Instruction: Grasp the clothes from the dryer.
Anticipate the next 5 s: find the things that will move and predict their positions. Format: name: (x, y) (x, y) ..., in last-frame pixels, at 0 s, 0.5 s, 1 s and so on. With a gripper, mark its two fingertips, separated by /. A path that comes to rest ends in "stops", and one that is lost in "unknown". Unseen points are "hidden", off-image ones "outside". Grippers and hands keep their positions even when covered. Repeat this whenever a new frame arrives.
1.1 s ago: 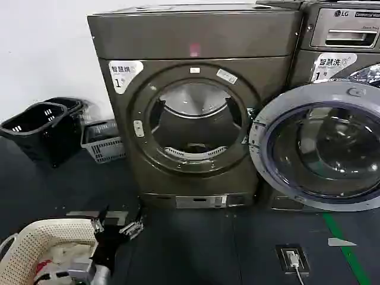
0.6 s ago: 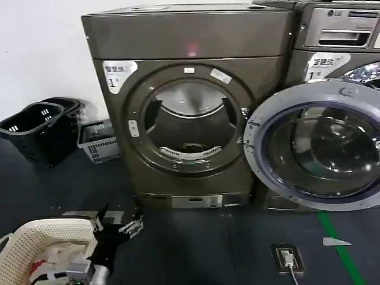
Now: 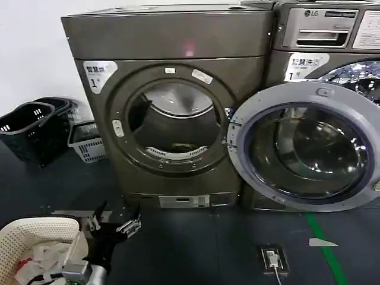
yellow-green garment: (182, 148) (170, 148) (168, 149) (168, 154) (168, 162) (167, 169) (166, 177) stops
robot's left gripper: (110, 199)/(136, 200) (109, 198)/(135, 200) (111, 196)/(137, 198) (112, 195)/(139, 198) (113, 194)/(139, 197) (113, 191)/(140, 194) (114, 190)/(141, 193) (124, 172)/(148, 174) (141, 147)/(160, 151) (166, 142)/(178, 153) (170, 157)/(172, 173)

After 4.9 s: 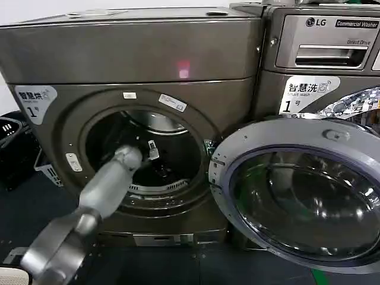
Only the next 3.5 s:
yellow-green garment: (167, 176) (167, 176) (167, 176) (168, 177) (169, 176) (177, 166) (167, 141) (149, 140)
robot's left gripper: (171, 155)/(174, 170) (165, 167)/(163, 182) (168, 173)/(166, 188) (167, 185)/(167, 185) (168, 183)/(168, 183) (174, 161)/(174, 161) (162, 132)/(162, 132) (140, 132)/(140, 132)

